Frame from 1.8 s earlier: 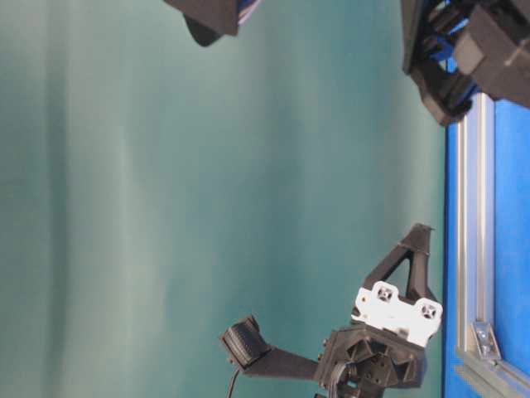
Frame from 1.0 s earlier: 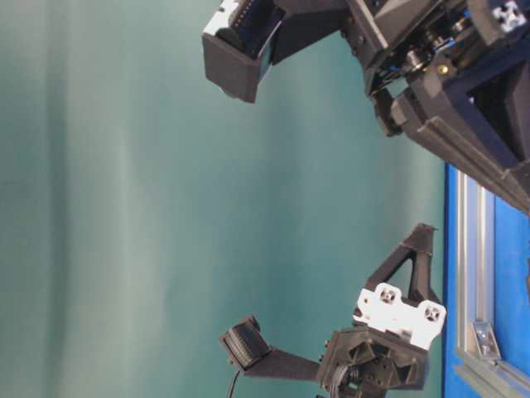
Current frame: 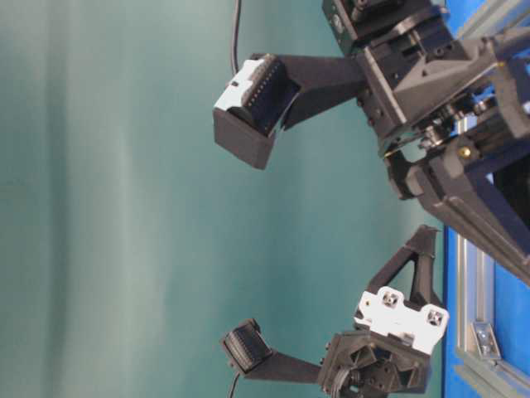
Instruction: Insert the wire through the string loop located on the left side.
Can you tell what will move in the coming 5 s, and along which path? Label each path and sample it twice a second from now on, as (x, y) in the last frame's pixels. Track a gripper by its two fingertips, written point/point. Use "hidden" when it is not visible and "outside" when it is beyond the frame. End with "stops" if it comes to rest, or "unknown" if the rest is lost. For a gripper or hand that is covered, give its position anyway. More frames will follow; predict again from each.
left gripper: (433, 228)/(427, 226) (433, 228)/(427, 226) (433, 228)/(427, 226) (433, 228)/(427, 226) (433, 228)/(427, 226) (433, 228)/(427, 226) (434, 229)/(428, 226) (432, 299)/(426, 296) outside outside outside

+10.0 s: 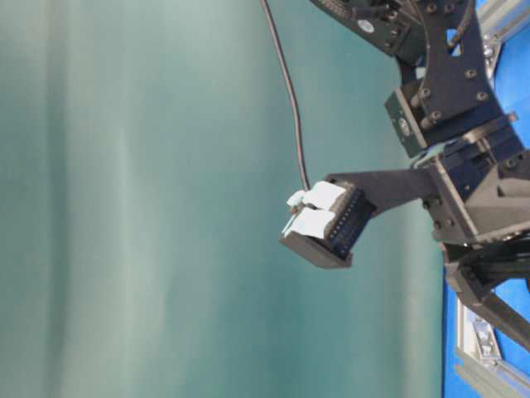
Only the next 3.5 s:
right gripper: outside outside outside outside outside (407, 383)/(365, 365) (312, 350)/(301, 357) (316, 346)/(304, 353)

